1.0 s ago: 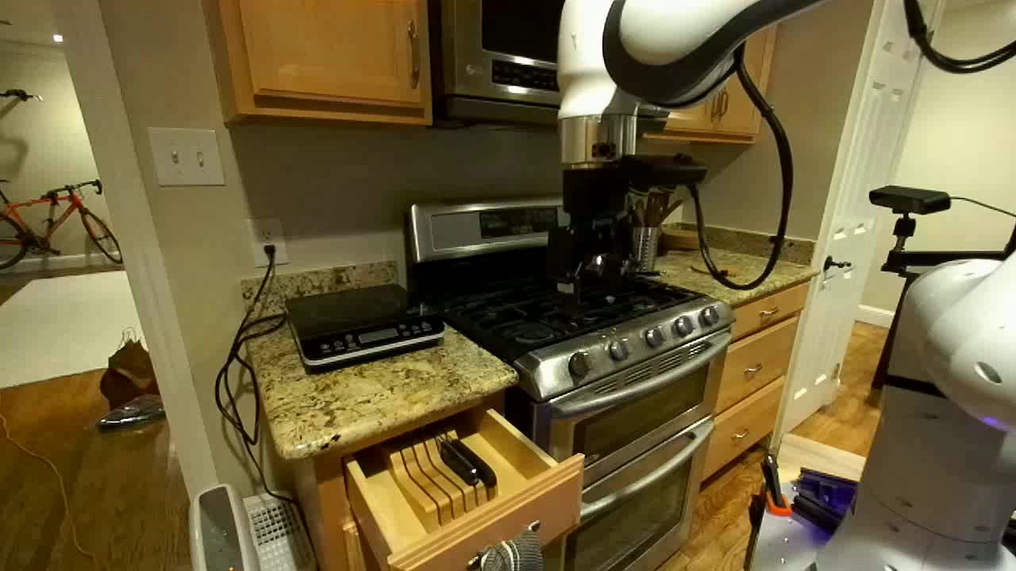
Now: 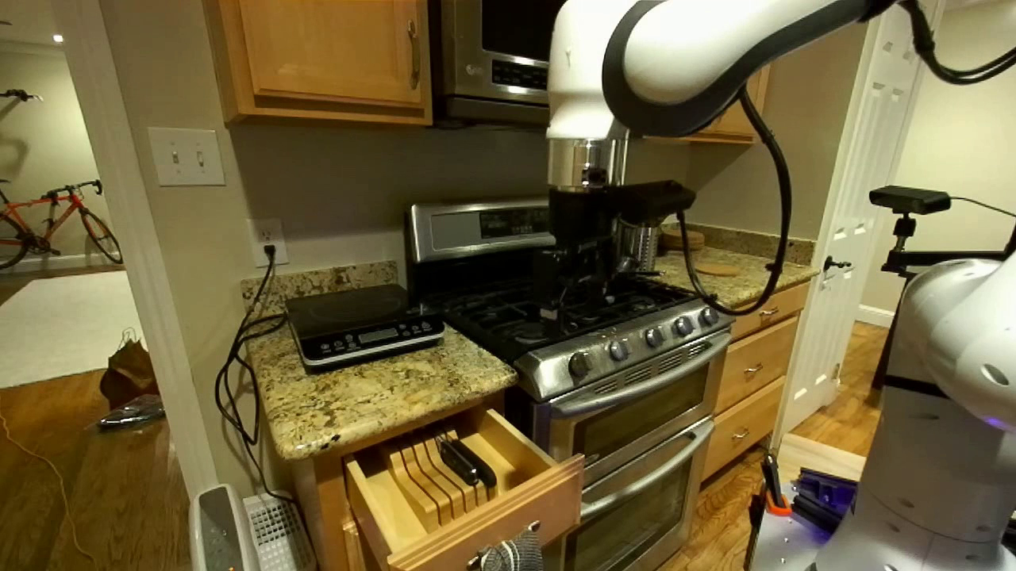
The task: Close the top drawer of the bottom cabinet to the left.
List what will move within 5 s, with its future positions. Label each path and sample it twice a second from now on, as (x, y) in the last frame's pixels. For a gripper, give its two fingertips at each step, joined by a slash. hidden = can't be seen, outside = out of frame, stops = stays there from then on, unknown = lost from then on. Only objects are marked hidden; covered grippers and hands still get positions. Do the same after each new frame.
gray patterned dish towel: (511, 555) (511, 555) (511, 555) (511, 555) (511, 555) (511, 555) (511, 555) (511, 555) (511, 555) (507, 554) (489, 544)
black robot gripper: (556, 328)/(605, 306) (530, 409)/(573, 378) (529, 422)/(571, 387) (516, 478)/(558, 436) (520, 513)/(552, 484) (525, 512)/(541, 501) (518, 518)/(532, 508) (512, 523)/(522, 516) (510, 528)/(519, 522) (495, 532)/(504, 527) (469, 514)/(479, 509)

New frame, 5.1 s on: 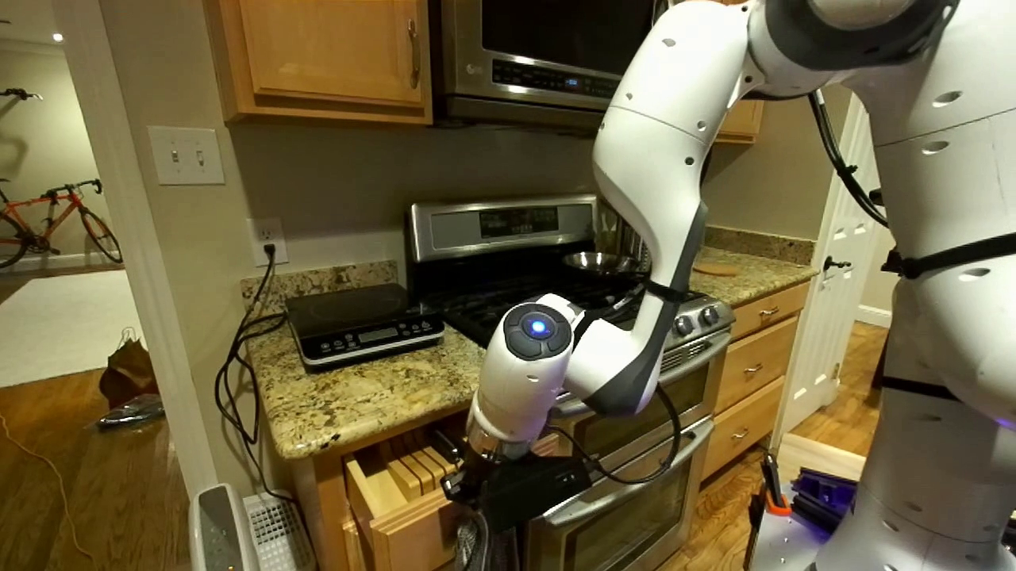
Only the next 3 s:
wooden drawer with knife block: (438, 489) (430, 483) (422, 478) (417, 472) (412, 466) stops
gray patterned dish towel: (483, 541) (469, 534) (456, 528) (450, 524) (444, 520) (440, 518) (437, 515)
black robot gripper: (462, 508)/(472, 503) (448, 495)/(458, 490) (436, 483)/(445, 478) (428, 476)/(437, 471) (420, 469)/(430, 464) (417, 465)/(426, 461) (413, 462)/(422, 457)

